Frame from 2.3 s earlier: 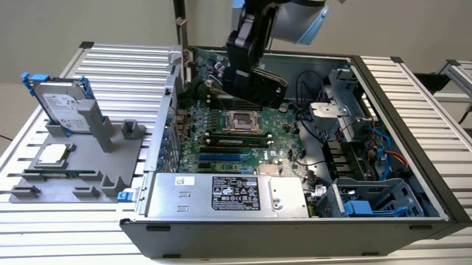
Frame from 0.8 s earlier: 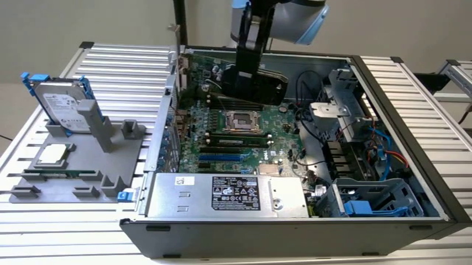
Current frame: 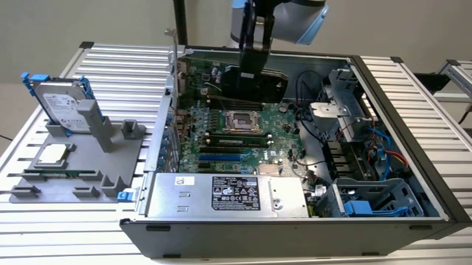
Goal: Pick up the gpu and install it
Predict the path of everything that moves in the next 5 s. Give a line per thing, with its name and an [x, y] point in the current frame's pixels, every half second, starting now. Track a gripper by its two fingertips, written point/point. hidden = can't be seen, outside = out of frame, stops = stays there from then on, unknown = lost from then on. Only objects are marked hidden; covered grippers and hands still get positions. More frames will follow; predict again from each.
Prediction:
graphics card with black cooler: [233, 77] [232, 78] [234, 80] [236, 84] [237, 86] [236, 86] [236, 85] [236, 84] [235, 84] [236, 85] [236, 88]

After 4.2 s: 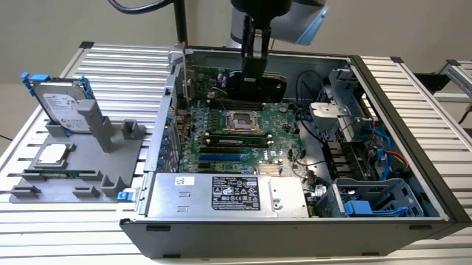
graphics card with black cooler: [235, 83] [236, 86] [237, 89] [238, 92] [238, 95] [239, 97] [239, 100] [239, 102] [239, 105] [238, 106] [238, 109]
gripper: [250, 85]/[250, 85] [250, 88]/[250, 88] [251, 91]/[251, 91] [251, 94]/[251, 94] [251, 96]/[251, 96] [251, 99]/[251, 99] [251, 101]/[251, 101] [251, 103]/[251, 103] [251, 105]/[251, 105] stops

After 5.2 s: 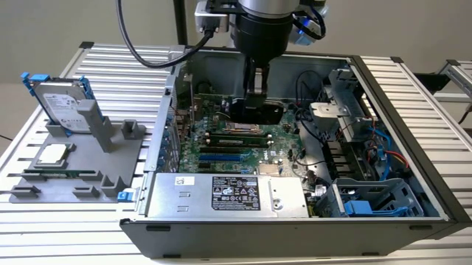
graphics card with black cooler: [238, 110] [238, 112] [237, 115] [237, 117] [237, 120] [236, 122] [236, 124] [236, 127] [236, 129] [236, 132] [235, 134]
gripper: [250, 110]/[250, 110] [250, 112]/[250, 112] [250, 114]/[250, 114] [249, 117]/[249, 117] [249, 119]/[249, 119] [249, 122]/[249, 122] [249, 124]/[249, 124] [248, 126]/[248, 126] [248, 128]/[248, 128] [248, 130]/[248, 130] [247, 133]/[247, 133]

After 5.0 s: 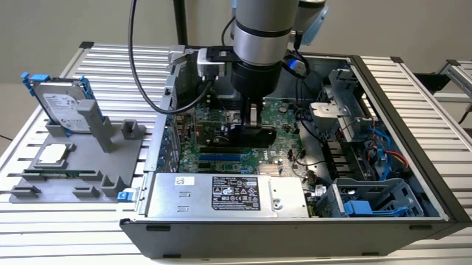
graphics card with black cooler: [235, 134] [235, 136] [235, 138] [235, 139] [232, 140] [229, 141] [225, 142] [219, 144] [217, 144] stops
gripper: [247, 133]/[247, 133] [247, 135]/[247, 135] [246, 137]/[246, 137] [246, 139]/[246, 139] [245, 141]/[245, 141] [241, 142]/[241, 142] [235, 143]/[235, 143] [231, 143]/[231, 143] [228, 144]/[228, 144] stops

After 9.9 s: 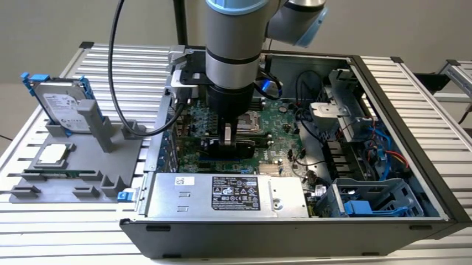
gripper: [226, 148]/[226, 148] [226, 148]/[226, 148] [226, 150]/[226, 150] [226, 150]/[226, 150] [226, 131]/[226, 164] [227, 125]/[227, 159] [227, 118]/[228, 152] [228, 112]/[228, 147] [228, 105]/[229, 140] [228, 105]/[229, 139] [228, 125]/[228, 125]

